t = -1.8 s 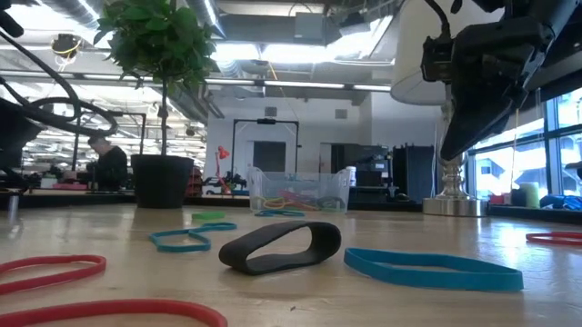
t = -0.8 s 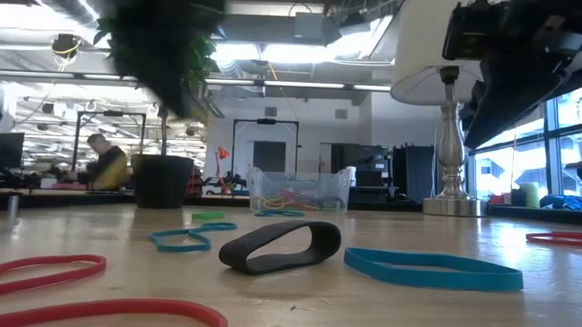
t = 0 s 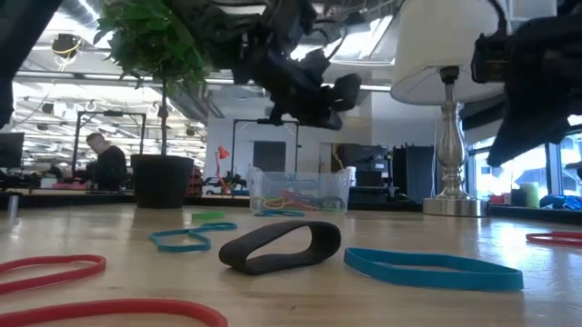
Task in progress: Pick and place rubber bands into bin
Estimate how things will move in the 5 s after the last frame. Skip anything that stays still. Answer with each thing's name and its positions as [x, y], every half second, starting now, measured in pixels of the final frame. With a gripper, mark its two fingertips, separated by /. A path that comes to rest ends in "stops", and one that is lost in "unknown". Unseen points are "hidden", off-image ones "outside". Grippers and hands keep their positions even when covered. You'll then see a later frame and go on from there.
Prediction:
wide blue rubber band: [433, 269] [433, 269] [433, 269] [433, 269] [433, 269] [433, 269] [433, 269] [441, 261] [374, 183] [297, 133] [284, 165]
robot's left gripper: [342, 128]/[342, 128] [319, 149]/[321, 149] [326, 135]/[333, 135] [333, 125]/[333, 125] [229, 184]/[229, 184] [134, 191]/[134, 191] [68, 152]/[68, 152] [61, 151]/[61, 151] [140, 157]/[140, 157] [186, 145]/[186, 145] [198, 138]/[198, 138]
robot's right gripper: [490, 164]/[490, 167] [462, 153]/[464, 155] [461, 154]/[463, 156] [481, 158]/[482, 161] [467, 125]/[467, 125] [437, 125]/[435, 126] [396, 216]/[387, 214] [438, 273]/[438, 272] [387, 152]/[387, 152] [288, 121]/[288, 121] [288, 155]/[288, 155]

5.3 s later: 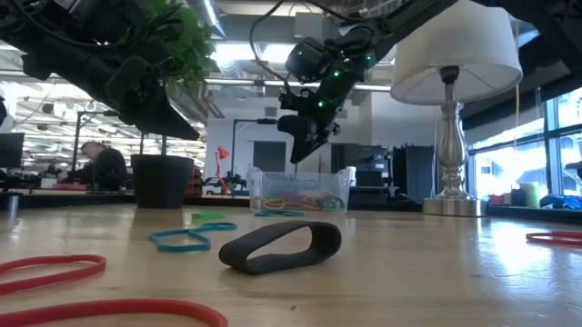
red rubber band: [557, 238] [557, 238] [557, 238] [557, 238] [561, 238] [569, 239] [406, 155] [293, 116] [292, 188] [290, 199] [289, 201]
robot's left gripper: [198, 138]/[198, 138] [198, 139]/[198, 138] [195, 137]/[195, 137] [193, 137]/[193, 137] [192, 137]/[192, 137] [193, 136]/[193, 136] [194, 134]/[194, 134] [195, 135]/[195, 135] [196, 138]/[196, 138] [194, 136]/[194, 136] [156, 134]/[155, 134]
robot's right gripper: [291, 162]/[294, 161] [317, 155]/[321, 154] [380, 151]/[385, 151] [481, 169]/[506, 164] outside outside [399, 154]/[399, 154] [286, 106]/[286, 106] [296, 185]/[297, 185] [298, 176]/[309, 176] [307, 158]/[314, 157]

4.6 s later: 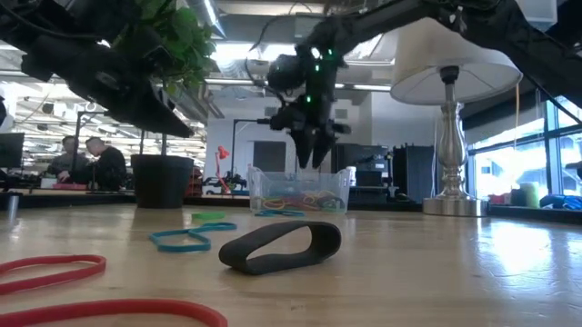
small lime green rubber band: [208, 215] [208, 215] [208, 215] [208, 215] [208, 215] [235, 190] [279, 149] [324, 107] [313, 125] [302, 144] [311, 184]
robot's left gripper: [190, 134]/[190, 134] [154, 134]/[154, 134] [164, 134]/[164, 134] [211, 172]/[212, 172] [209, 199]/[225, 200] [192, 230]/[208, 232] [293, 166]/[294, 166] [334, 103]/[334, 103] [323, 102]/[323, 102] [317, 133]/[317, 133] [304, 173]/[311, 172]
robot's right gripper: [300, 169]/[312, 169] [317, 159]/[323, 159] [425, 159]/[425, 159] [534, 177]/[534, 178] [545, 189]/[543, 190] [544, 189]/[543, 190] [513, 176]/[512, 177] [510, 174]/[509, 175] stops

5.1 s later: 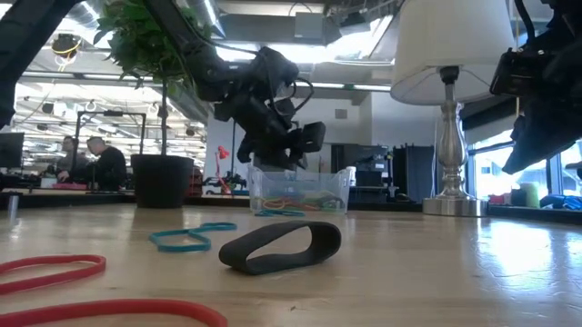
robot's left gripper: [297, 169]/[307, 168] [333, 126]/[339, 125] [311, 106]/[311, 106] [276, 117]/[284, 116] [219, 150]/[219, 150] [83, 165]/[83, 165] [11, 141]/[10, 141] [13, 135]/[12, 135] [29, 133]/[29, 133] [141, 122]/[141, 122] [178, 126]/[178, 126]
robot's right gripper: [507, 171]/[506, 172] [506, 171]/[506, 172] [505, 169]/[504, 170] [503, 165]/[502, 166] [487, 134]/[487, 135] [484, 142]/[484, 142] outside outside [542, 213]/[543, 213] [315, 107]/[315, 107] [285, 121]/[285, 121]

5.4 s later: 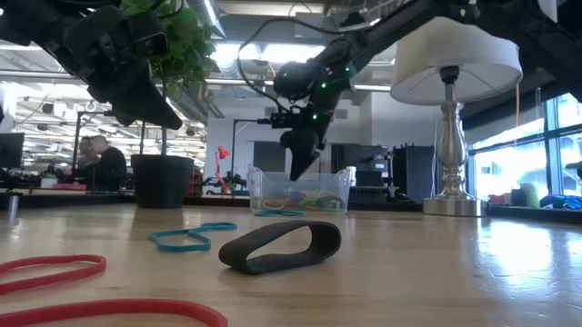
robot's left gripper: [180, 127]/[180, 126] [179, 127]/[179, 127] [126, 120]/[126, 120] [65, 150]/[63, 149] [80, 166]/[74, 162] outside outside [52, 170]/[52, 170] [168, 135]/[169, 135] [98, 171]/[104, 175] [33, 226]/[27, 238]
robot's right gripper: [292, 179]/[293, 179] [295, 148]/[300, 148] [327, 110]/[327, 110] [420, 110]/[420, 111] [485, 104]/[485, 105] [534, 108]/[533, 109] [544, 108]/[543, 109] [545, 108]/[543, 109] [545, 109]/[544, 110] [533, 111]/[532, 113] [533, 111]/[532, 112]

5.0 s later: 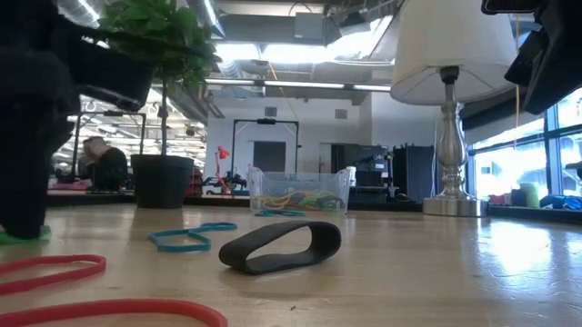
large green rubber band: [20, 235] [53, 223] [185, 174] [302, 134] [304, 157] [306, 180] [307, 193] [307, 193] [307, 193] hidden hidden
robot's left gripper: [33, 226]/[27, 238] [11, 249]/[9, 250] [227, 164]/[227, 164] [324, 122]/[324, 122] [309, 171]/[310, 171] [301, 170]/[309, 171] [321, 124]/[323, 124] [270, 164]/[270, 164] [185, 173]/[185, 173] [166, 134]/[166, 134] [161, 108]/[161, 108]
robot's right gripper: [533, 111]/[532, 112] [532, 106]/[530, 107] [530, 125]/[529, 126] [490, 147]/[489, 147] [459, 151]/[459, 152] [454, 154]/[454, 154] [451, 173]/[451, 173] [382, 147]/[382, 147] [338, 162]/[339, 163] [306, 218]/[325, 218] [286, 227]/[307, 227]

